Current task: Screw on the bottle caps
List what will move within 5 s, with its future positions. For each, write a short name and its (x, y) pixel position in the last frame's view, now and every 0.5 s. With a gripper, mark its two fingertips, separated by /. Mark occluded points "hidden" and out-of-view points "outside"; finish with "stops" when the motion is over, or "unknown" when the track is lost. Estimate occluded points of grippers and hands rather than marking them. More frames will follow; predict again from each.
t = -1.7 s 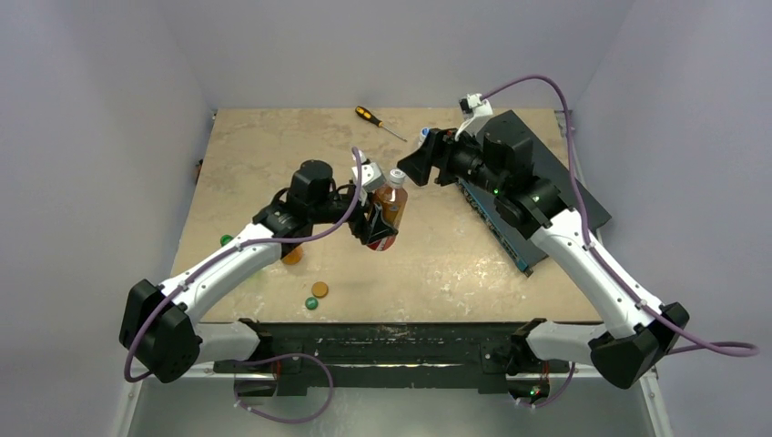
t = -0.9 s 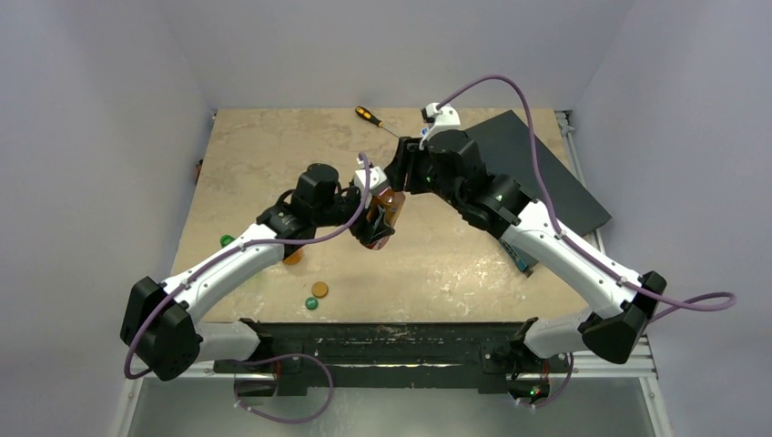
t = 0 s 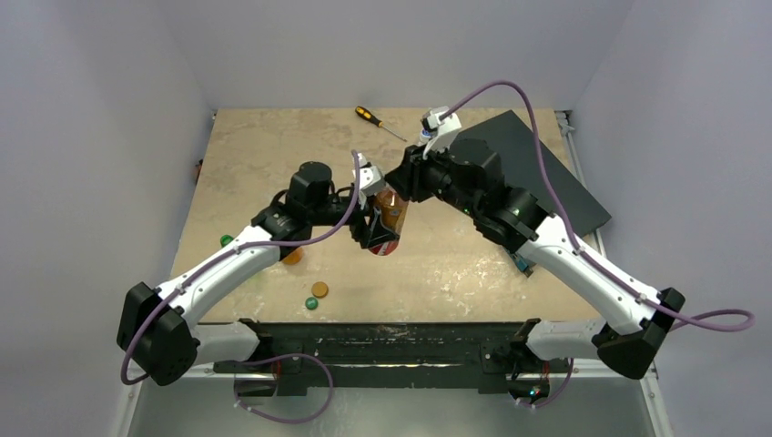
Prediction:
amber drink bottle with red label: (388, 217) (390, 221) (388, 223) (388, 225) (392, 226) (390, 219) (384, 211) (379, 206) (376, 199) (380, 204) (386, 215)
white bottle cap: (394, 179) (394, 180) (396, 182) (393, 185) (397, 185) (395, 177) (391, 173) (388, 171) (381, 162) (384, 166) (391, 177)
robot's left gripper: (392, 215)/(400, 236) (397, 219)/(402, 242) (393, 219)/(398, 240) (394, 220)/(399, 241) (399, 224)/(402, 243) (396, 217)/(402, 234) (376, 200)/(391, 214) (374, 198)/(391, 214) (371, 191)/(389, 206) (373, 192)/(390, 208) (387, 209)/(397, 229)
robot's right gripper: (387, 174)/(398, 169) (380, 168)/(388, 162) (392, 172)/(399, 167) (387, 181)/(394, 175) (389, 183)/(396, 176) (388, 177)/(395, 171) (377, 162)/(388, 160) (379, 165)/(390, 164) (372, 174)/(400, 171) (380, 189)/(412, 176) (407, 176)/(422, 157)

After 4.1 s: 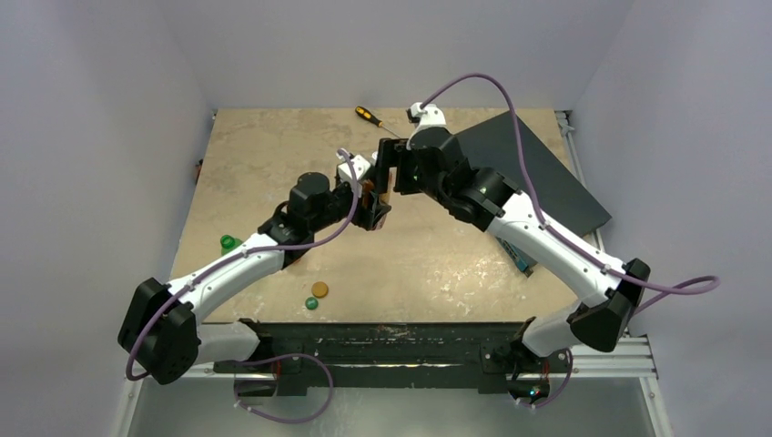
amber drink bottle with red label: (375, 197) (382, 207) (387, 217) stops
white bottle cap: (379, 158) (386, 169) (392, 180) (393, 181) (394, 179) (394, 178) (394, 177) stops
robot's left gripper: (372, 190)/(389, 206) (375, 195)/(390, 212) (392, 215)/(398, 235) stops
robot's right gripper: (372, 174)/(405, 170) (399, 181)/(428, 168) (400, 180)/(411, 159) (389, 187)/(393, 166) (380, 194)/(382, 174) (377, 194)/(379, 173) (377, 192)/(379, 171) stops

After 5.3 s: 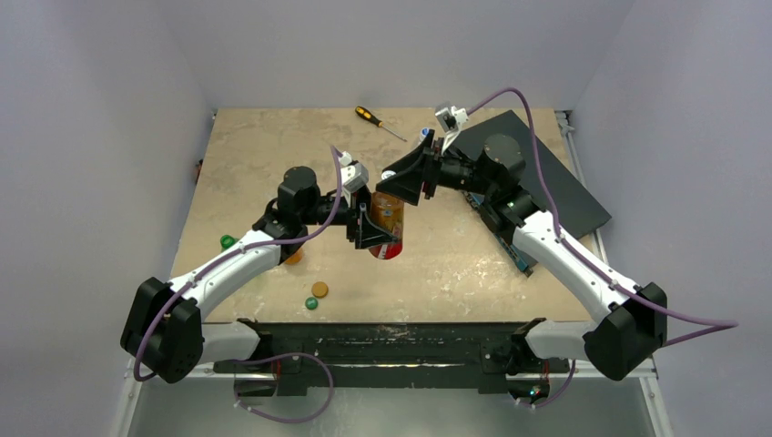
amber drink bottle with red label: (386, 218) (386, 220) (385, 220) (384, 221) (384, 225) (385, 228) (385, 228) (385, 228) (385, 212) (386, 185) (380, 176)
white bottle cap: (387, 176) (386, 179) (386, 179) (387, 179) (388, 183) (388, 187) (388, 188) (388, 188) (390, 173) (392, 149) (385, 137)
robot's left gripper: (394, 218)/(397, 237) (394, 218)/(397, 237) (391, 220)/(395, 239) (390, 218)/(394, 238) (392, 223)/(394, 244) (393, 225)/(394, 245) (393, 226)/(394, 246) (393, 226)/(394, 246) (390, 208)/(398, 225) (379, 178)/(398, 191) (374, 171)/(395, 183)
robot's right gripper: (377, 184)/(383, 170) (376, 178)/(383, 169) (374, 173)/(380, 167) (374, 174)/(384, 166) (379, 177)/(389, 167) (380, 186)/(386, 175) (380, 186)/(385, 177) (381, 187)/(385, 180) (383, 170)/(391, 165) (383, 140)/(394, 140) (379, 140)/(413, 142)

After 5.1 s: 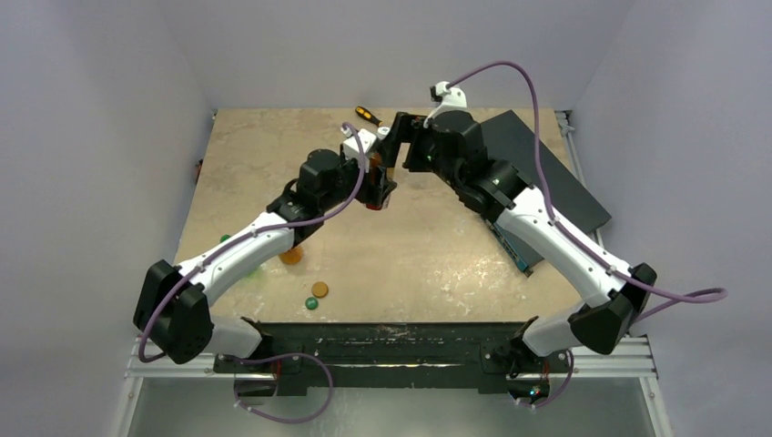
amber drink bottle with red label: (379, 174) (383, 190) (388, 207) (390, 216) (391, 221) (394, 213) (395, 202) (395, 197) (394, 194) (393, 198) (393, 208)
white bottle cap: (384, 134) (389, 150) (394, 166) (396, 175) (396, 179) (397, 170) (397, 161) (396, 158) (394, 156) (392, 157) (395, 167)
robot's left gripper: (374, 170)/(394, 183) (390, 191)/(399, 210) (398, 213)/(398, 233) (400, 217)/(398, 237) (401, 219)/(399, 239) (401, 210)/(403, 229) (398, 189)/(408, 207) (395, 188)/(411, 204) (395, 190)/(408, 208) (396, 194)/(406, 213) (399, 208)/(405, 227)
robot's right gripper: (380, 144)/(413, 146) (411, 165)/(431, 152) (409, 180)/(410, 158) (391, 187)/(387, 166) (387, 184)/(384, 171) (386, 169)/(389, 163) (385, 149)/(393, 145) (383, 148)/(395, 146) (378, 155)/(405, 149) (379, 174)/(409, 155) (397, 174)/(421, 157)

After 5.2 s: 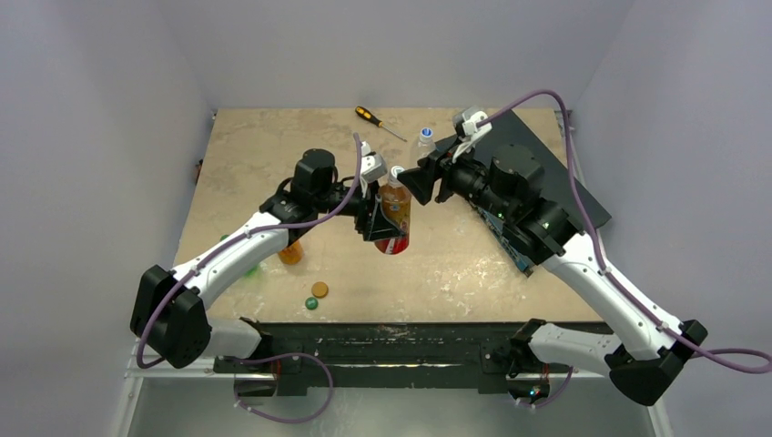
amber drink bottle with red label: (393, 214) (392, 216) (392, 217) (391, 218) (383, 221) (380, 220) (380, 218) (381, 215) (382, 210) (382, 204) (385, 201)
robot's left gripper: (400, 213)/(405, 232) (400, 216)/(403, 234) (400, 217)/(403, 235) (399, 219)/(402, 237) (388, 219)/(393, 239) (383, 216)/(390, 237) (384, 212)/(392, 233) (385, 211)/(393, 232) (384, 206)/(394, 226) (385, 199)/(395, 219) (388, 197)/(397, 218)
robot's right gripper: (399, 173)/(418, 160) (387, 179)/(407, 166) (389, 174)/(406, 163) (390, 175)/(400, 169) (383, 182)/(392, 175) (378, 183)/(386, 176) (381, 180)/(390, 173) (379, 179)/(387, 173) (379, 174)/(388, 169) (375, 180)/(396, 170) (380, 194)/(411, 176)

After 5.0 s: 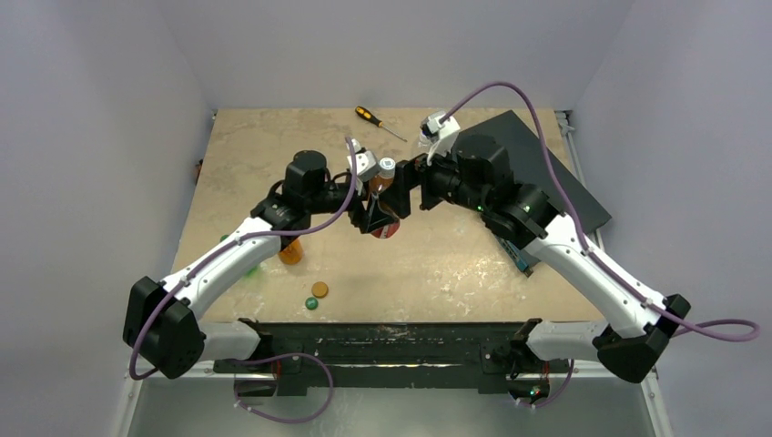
amber drink bottle with red label: (385, 200) (386, 206) (387, 217) stops
white bottle cap: (386, 164) (387, 168) (388, 175) stops
robot's left gripper: (388, 197)/(398, 217) (392, 204)/(399, 224) (397, 217)/(398, 237) (400, 218)/(398, 239) (400, 219)/(398, 239) (400, 221)/(398, 241) (400, 224)/(397, 243) (400, 226)/(397, 245) (401, 226)/(397, 245) (400, 226)/(397, 245) (398, 219)/(399, 238)
robot's right gripper: (381, 195)/(411, 176) (396, 182)/(413, 157) (384, 187)/(386, 161) (385, 194)/(379, 175) (385, 187)/(379, 170) (382, 185)/(380, 165) (382, 184)/(381, 164) (383, 183)/(382, 164) (383, 184)/(383, 167) (383, 181)/(383, 172) (383, 176)/(384, 169)

